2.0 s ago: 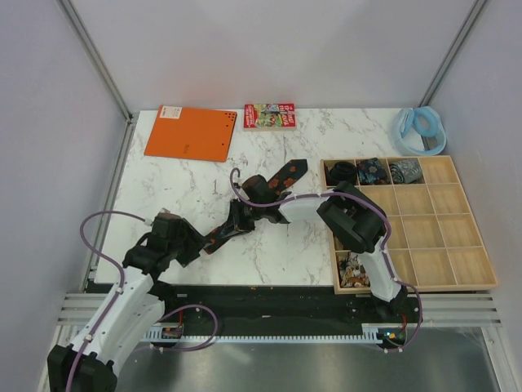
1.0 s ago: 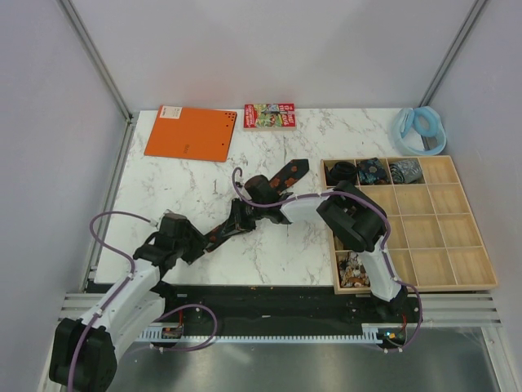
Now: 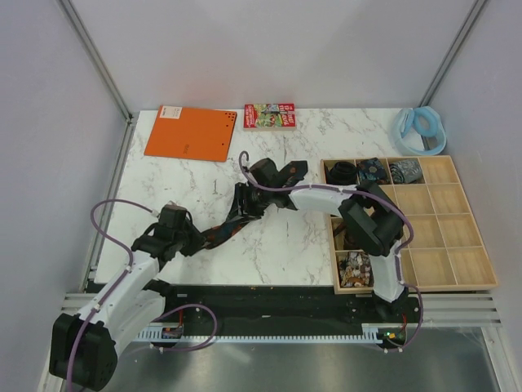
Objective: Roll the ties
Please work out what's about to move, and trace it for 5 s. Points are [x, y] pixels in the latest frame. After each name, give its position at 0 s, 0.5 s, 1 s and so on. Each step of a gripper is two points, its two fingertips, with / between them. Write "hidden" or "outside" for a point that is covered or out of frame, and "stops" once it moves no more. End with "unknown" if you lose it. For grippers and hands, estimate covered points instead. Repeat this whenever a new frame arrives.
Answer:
dark tie with orange flowers: [254, 205] [254, 206] [253, 207] [252, 208] [251, 211] [249, 214] stops
robot's left gripper: [205, 244]/[208, 241] [205, 246]/[208, 244] [205, 247]/[208, 244] [206, 245]/[209, 243] [206, 247]/[209, 245] [205, 247]/[208, 244] [204, 244]/[208, 242] [196, 244]/[200, 242] [200, 242]/[204, 241] [206, 237]/[210, 236] [211, 235]/[222, 233]
robot's right gripper: [228, 220]/[236, 222] [219, 230]/[220, 230] [218, 239]/[219, 239] [218, 231]/[219, 231] [217, 239]/[218, 239] [213, 245]/[213, 245] [210, 245]/[211, 245] [201, 246]/[201, 246] [206, 248]/[208, 248] [223, 235]/[230, 235] [239, 237]/[247, 237]

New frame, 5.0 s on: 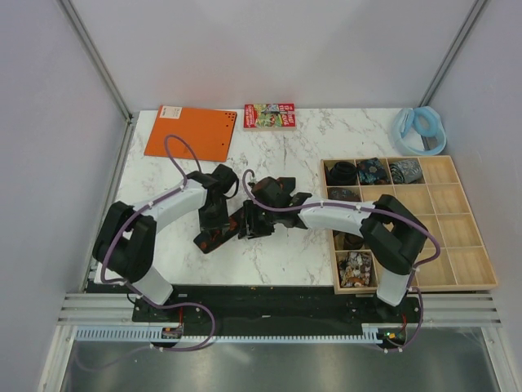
robot's left gripper: [211, 235]/[222, 233] [208, 223]/[227, 219] [191, 237]/[210, 229] [191, 249]/[206, 239] [193, 253]/[207, 242] [195, 253]/[208, 242] [199, 245]/[212, 234] [203, 246]/[213, 237] [211, 236]/[211, 236] [204, 236]/[204, 236] [202, 237]/[202, 237]
robot's right gripper: [239, 237]/[247, 237] [241, 234]/[249, 234] [224, 221]/[230, 221] [204, 228]/[209, 228] [215, 232]/[218, 231] stops

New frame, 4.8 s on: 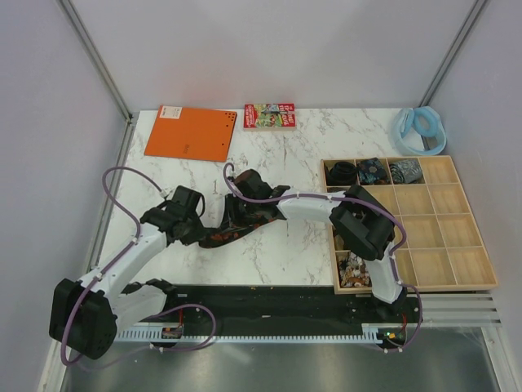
robot's left gripper: [202, 237]/[202, 236] [200, 236]/[201, 236] [202, 238]/[202, 238] [209, 239]/[209, 238] [213, 237]/[213, 237] [212, 236]/[223, 235] [214, 223]/[236, 218] [188, 232]/[205, 222] [190, 238]/[204, 228] [195, 246]/[208, 236] [200, 249]/[211, 240]
robot's right gripper: [220, 231]/[223, 231] [211, 240]/[213, 240] [207, 242]/[209, 243] [211, 245]/[213, 245] [229, 248]/[231, 248] [240, 251]/[243, 251] [235, 238]/[238, 238] [214, 225]/[217, 225] [216, 236]/[218, 236] [221, 232]/[223, 232] [224, 232]/[226, 232]

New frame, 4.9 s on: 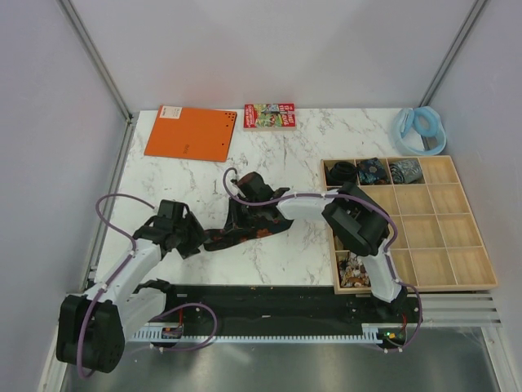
dark tie with orange flowers: [246, 229] [248, 232] [249, 231] [247, 230] [248, 232] [245, 230] [242, 228] [239, 226] stops
robot's left gripper: [199, 249]/[211, 240] [203, 245]/[210, 239] [207, 238]/[207, 238] [206, 231]/[206, 231] [210, 233]/[211, 232] [207, 229]/[207, 229] [206, 229]/[206, 229] [213, 225]/[214, 225] [224, 226]/[224, 226] [228, 223]/[244, 222] [212, 204]/[229, 201]
robot's right gripper: [224, 232]/[226, 233] [224, 231]/[228, 231] [226, 237]/[230, 237] [225, 229]/[229, 230] [221, 231]/[224, 231] [225, 230]/[229, 231] [220, 239]/[224, 240] [215, 236]/[218, 236] [228, 239]/[234, 240] [249, 239]/[256, 239] [241, 241]/[248, 241]

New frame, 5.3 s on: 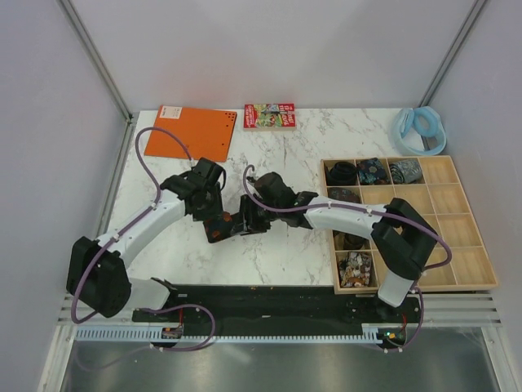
dark tie with orange flowers: [235, 225] [236, 224] [237, 224] [238, 224] [238, 224] [237, 224] [237, 225] [232, 225] [224, 231] [227, 234] [236, 233]
robot's left gripper: [208, 218]/[220, 216] [215, 221]/[224, 220] [219, 220]/[233, 218] [196, 213]/[219, 206] [198, 238]/[217, 228] [203, 232]/[220, 222] [213, 228]/[222, 223] [215, 219]/[219, 217] [207, 224]/[212, 223] [216, 229]/[222, 229] [227, 228]/[232, 228]
robot's right gripper: [232, 232]/[240, 233] [229, 215]/[236, 216] [234, 209]/[241, 210] [231, 211]/[237, 212] [230, 222]/[236, 223] [230, 224]/[235, 225] [230, 224]/[236, 225] [226, 223]/[231, 225] [213, 231]/[219, 232] [220, 237]/[225, 238] [229, 235]/[234, 237]

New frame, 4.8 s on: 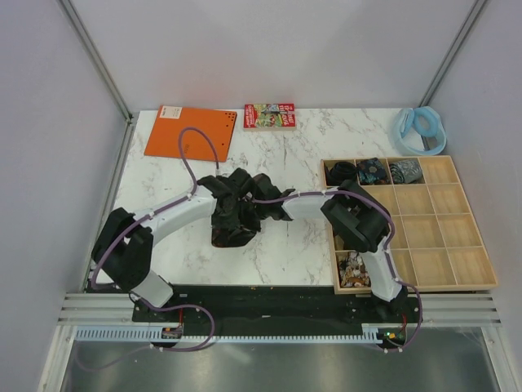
dark tie with orange flowers: [232, 234] [242, 230] [256, 227] [247, 225] [245, 224] [247, 224] stops
robot's left gripper: [224, 229]/[229, 229] [235, 225]/[240, 226] [244, 219]/[249, 220] [232, 217]/[237, 218] [231, 217]/[235, 219] [244, 221]/[259, 227] [253, 214]/[274, 222] [216, 217]/[241, 214] [222, 226]/[244, 222] [230, 227]/[249, 223] [237, 226]/[252, 222]
robot's right gripper: [227, 236]/[232, 238] [240, 230]/[246, 232] [258, 231]/[267, 234] [270, 230]/[280, 233] [282, 219]/[295, 224] [291, 211]/[304, 216] [292, 204]/[305, 209] [279, 207]/[289, 211] [258, 220]/[266, 222] [255, 222]/[262, 224] [254, 225]/[261, 227]

